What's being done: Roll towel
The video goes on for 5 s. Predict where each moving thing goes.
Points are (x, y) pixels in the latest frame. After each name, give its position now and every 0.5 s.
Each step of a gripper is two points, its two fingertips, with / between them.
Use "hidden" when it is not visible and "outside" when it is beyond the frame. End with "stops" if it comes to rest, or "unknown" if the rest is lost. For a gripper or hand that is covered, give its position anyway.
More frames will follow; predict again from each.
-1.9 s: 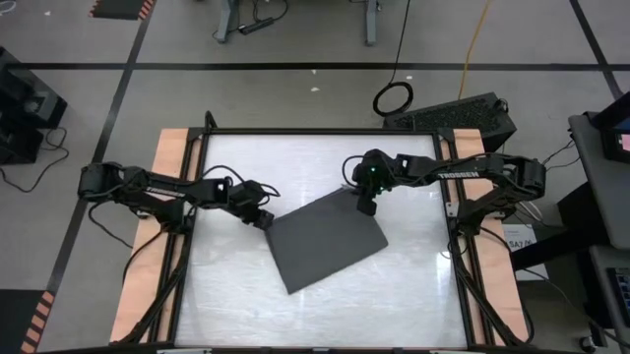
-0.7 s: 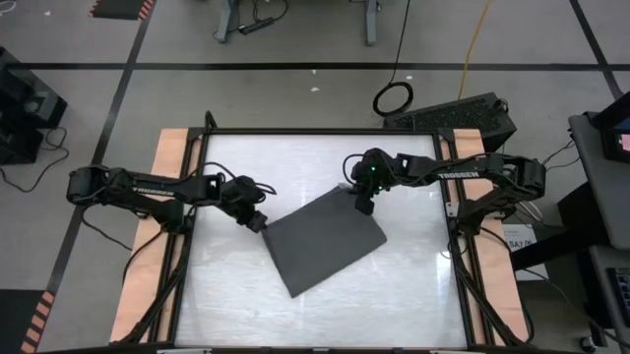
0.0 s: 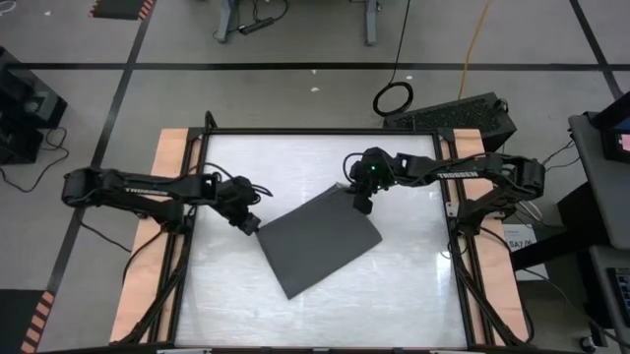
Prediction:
robot's left gripper: (257, 230)/(257, 230) (257, 230)/(257, 230) (257, 229)/(257, 229) (254, 229)/(255, 230) (252, 229)/(255, 232) (232, 234)/(237, 238) (250, 220)/(253, 226) (267, 224)/(268, 230) (265, 255)/(264, 262) (262, 242)/(265, 249) (265, 259)/(270, 264)
robot's right gripper: (347, 191)/(347, 190) (345, 188)/(348, 180) (343, 189)/(344, 188) (341, 191)/(341, 191) (339, 185)/(339, 185) (340, 181)/(340, 181) (355, 178)/(355, 178) (352, 199)/(352, 199) (354, 211)/(354, 211) (358, 220)/(358, 220) (357, 234)/(357, 234)

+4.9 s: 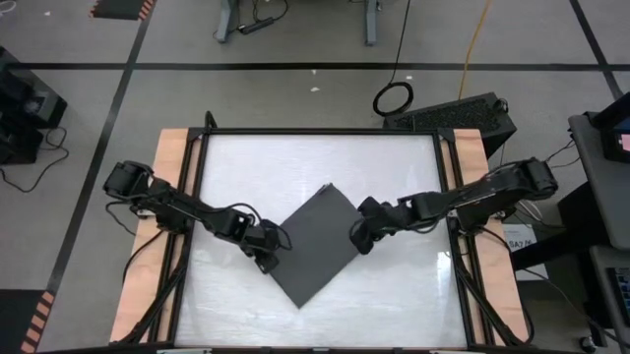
robot's left gripper: (264, 255)/(268, 260) (268, 269)/(273, 274) (263, 288)/(267, 292) (274, 279)/(275, 285) (277, 256)/(279, 264) (275, 273)/(277, 279) (285, 285)/(287, 291) (285, 275)/(286, 283) (280, 275)/(277, 293) (271, 280)/(268, 295) (284, 295)/(282, 306)
robot's right gripper: (355, 232)/(355, 232) (360, 233)/(360, 233) (356, 217)/(356, 217) (351, 212)/(351, 212) (355, 234)/(355, 234) (355, 231)/(355, 231) (359, 221)/(359, 221) (354, 260)/(354, 259) (357, 297)/(353, 282) (345, 300)/(341, 287) (355, 300)/(351, 287)

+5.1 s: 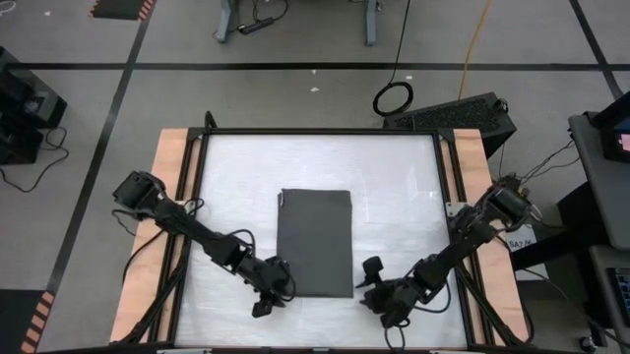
dark grey towel: (315, 244) (315, 244) (315, 244) (315, 244) (315, 244) (315, 244) (314, 251) (313, 262) (312, 266) stops
robot's left gripper: (286, 296)/(284, 307) (286, 286)/(279, 303) (285, 282)/(275, 301) (286, 283)/(276, 300) (285, 286)/(277, 299) (283, 289)/(282, 291) (282, 296)/(281, 297) (280, 314)/(280, 314) (282, 320)/(282, 320) (278, 305)/(278, 305) (280, 295)/(280, 296)
robot's right gripper: (360, 301)/(356, 288) (359, 296)/(355, 284) (353, 301)/(348, 289) (351, 298)/(347, 286) (351, 298)/(347, 289) (348, 293)/(348, 292) (350, 299)/(350, 299) (354, 310)/(354, 310) (351, 317)/(351, 317) (349, 299)/(349, 299) (351, 292)/(351, 292)

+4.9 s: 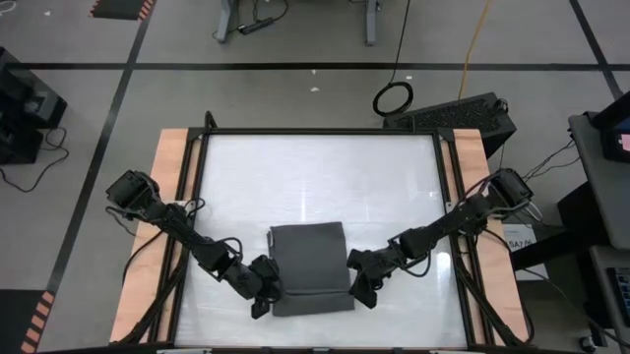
robot's left gripper: (281, 296)/(281, 297) (278, 291)/(278, 292) (274, 288)/(274, 289) (273, 287)/(273, 288) (273, 287)/(273, 288) (272, 286)/(272, 297) (268, 288)/(263, 309) (287, 296)/(282, 324) (279, 287)/(276, 313) (275, 291)/(273, 309) (273, 300)/(273, 305)
robot's right gripper: (350, 293)/(350, 293) (347, 289)/(349, 284) (348, 310)/(346, 291) (338, 315)/(335, 294) (336, 310)/(334, 289) (336, 309)/(335, 289) (336, 309)/(335, 289) (337, 308)/(335, 289) (337, 308)/(335, 289) (337, 307)/(336, 289) (336, 302)/(336, 296)

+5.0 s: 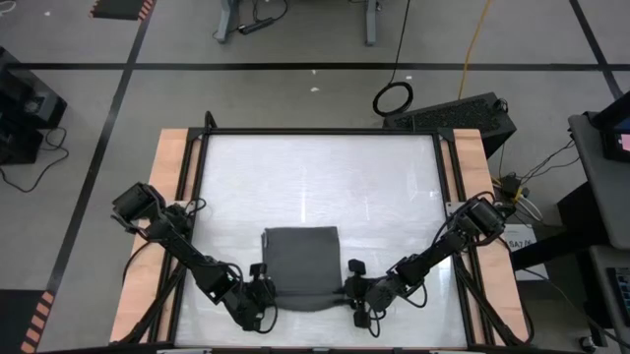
dark grey towel: (302, 269) (301, 279) (305, 283) (313, 266) stops
robot's left gripper: (273, 299)/(273, 306) (270, 310)/(269, 312) (267, 321)/(267, 323) (279, 291)/(279, 293) (281, 288)/(280, 289) (279, 286)/(279, 287) (279, 282)/(280, 283) (280, 281)/(281, 281) (279, 283)/(280, 283) (281, 284)/(281, 285) (281, 284)/(284, 287)
robot's right gripper: (336, 302)/(336, 295) (337, 308)/(337, 307) (338, 322)/(338, 322) (346, 298)/(346, 298) (348, 298)/(349, 298) (353, 301)/(356, 299) (346, 297)/(347, 284) (345, 302)/(344, 281) (340, 304)/(341, 285) (338, 293)/(338, 286) (339, 290)/(339, 289)

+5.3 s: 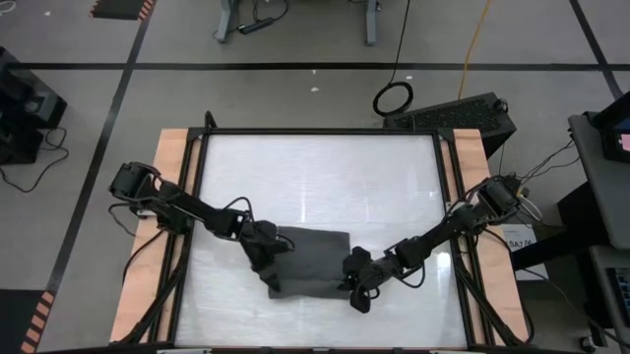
robot's left gripper: (275, 287)/(279, 292) (268, 258)/(271, 266) (276, 270)/(273, 288) (282, 278)/(279, 299) (281, 271)/(280, 291) (280, 270)/(280, 285) (280, 269)/(280, 283) (277, 271)/(278, 285) (274, 272)/(274, 282) stops
robot's right gripper: (339, 287)/(339, 287) (340, 286)/(340, 286) (340, 285)/(340, 285) (339, 284)/(339, 284) (338, 281)/(338, 281) (337, 278)/(337, 278) (338, 279)/(338, 278) (338, 279)/(338, 278) (338, 278)/(340, 264) (333, 302)/(333, 282) (331, 291)/(331, 271)

